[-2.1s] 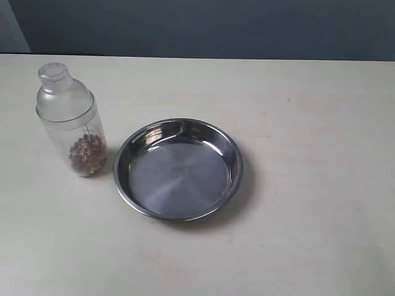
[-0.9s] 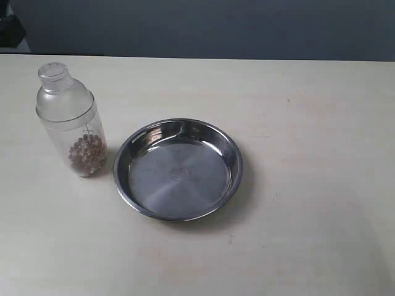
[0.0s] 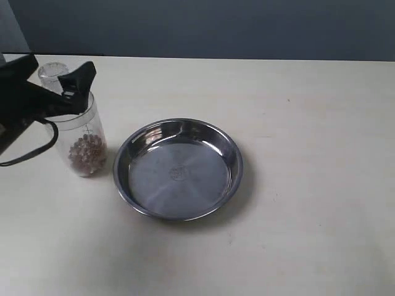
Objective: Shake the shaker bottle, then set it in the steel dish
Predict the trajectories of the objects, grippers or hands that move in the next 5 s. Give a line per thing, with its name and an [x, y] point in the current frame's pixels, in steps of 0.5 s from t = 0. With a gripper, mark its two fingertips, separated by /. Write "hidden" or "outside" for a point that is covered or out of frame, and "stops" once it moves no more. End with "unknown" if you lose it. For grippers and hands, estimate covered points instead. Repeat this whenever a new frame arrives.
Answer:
clear plastic shaker bottle: [72, 120] [77, 116] [84, 119] [105, 104] [126, 89] [132, 87] [131, 73] [159, 47] [177, 48] [171, 30] [166, 45]
robot's left gripper: [40, 59]/[95, 67] [69, 114]/[115, 122] [82, 117]/[120, 128] [56, 71]/[97, 71] [152, 70]/[192, 98] [114, 100]/[158, 103] [162, 120]/[202, 141] [162, 84]/[204, 99] [173, 38]/[221, 58] [170, 59]/[217, 82] [172, 68]/[218, 93]

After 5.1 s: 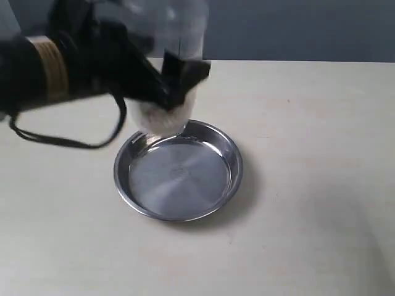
clear plastic shaker bottle: [165, 48] [180, 48] [200, 80] [181, 71] [163, 62] [144, 54] [163, 69] [168, 67] [169, 56] [197, 49] [213, 31]
robot's left gripper: [163, 37]/[214, 63] [183, 66]/[231, 99] [190, 71]/[236, 108] [209, 36]/[261, 74] [162, 18]/[212, 49] [140, 62]/[185, 73] [185, 87]/[227, 108] [176, 94]/[218, 112] [194, 67]/[237, 81] [197, 41]/[244, 68] [215, 52]/[261, 82]

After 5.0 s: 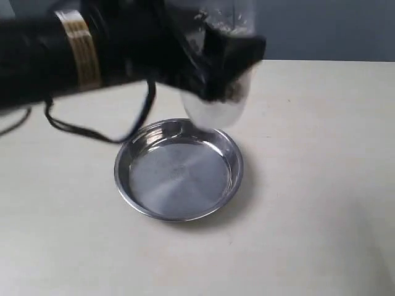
clear plastic shaker bottle: [213, 31] [204, 72] [193, 66] [190, 56] [199, 107] [203, 102] [207, 97] [208, 86] [204, 67] [208, 46] [210, 29]
robot's left gripper: [215, 52]/[261, 82] [204, 23]/[255, 53] [194, 55]/[241, 84] [189, 90]/[232, 116] [202, 39]/[252, 68] [209, 84]/[253, 113] [190, 106]/[231, 136] [202, 23]/[252, 56] [202, 72]/[247, 101] [193, 92]/[236, 119] [213, 40]/[263, 65]

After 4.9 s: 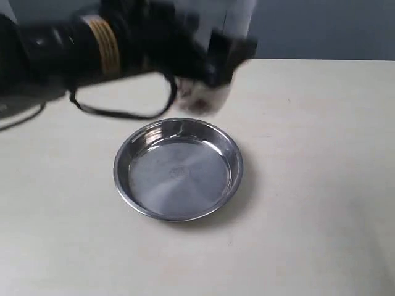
clear plastic shaker bottle: [212, 30] [203, 24] [203, 70] [178, 88] [194, 43] [223, 38] [233, 45] [238, 27] [220, 94] [196, 40] [191, 13]
robot's left gripper: [210, 13]/[263, 38] [198, 19]/[251, 48] [211, 37]/[264, 60] [231, 103]/[272, 138] [203, 76]/[248, 92] [227, 6]/[281, 31] [241, 31]/[296, 51] [218, 94]/[259, 127] [220, 48]/[267, 76] [205, 22]/[255, 49] [184, 92]/[225, 120]

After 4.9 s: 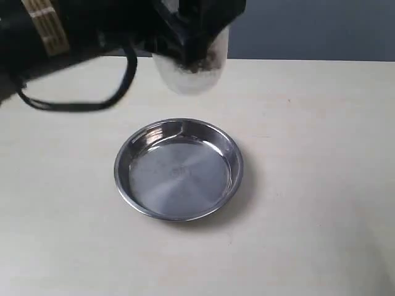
clear plastic shaker bottle: [190, 9] [195, 29] [184, 25] [184, 29] [175, 97] [177, 87] [189, 84] [193, 116] [187, 124] [188, 125] [190, 128]
robot's left gripper: [192, 12]/[243, 42] [184, 102]/[225, 122] [186, 73]/[229, 100] [179, 87]/[221, 111] [179, 31]/[227, 54] [179, 23]/[227, 49] [198, 57]/[240, 89] [193, 114]/[227, 137] [184, 119]/[219, 138] [186, 120]/[220, 140] [186, 101]/[226, 125]

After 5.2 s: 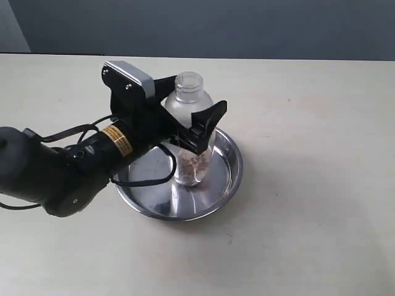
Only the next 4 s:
robot's left gripper: [181, 82]/[225, 106] [130, 54]/[132, 55] [6, 57]/[7, 57] outside outside outside stops

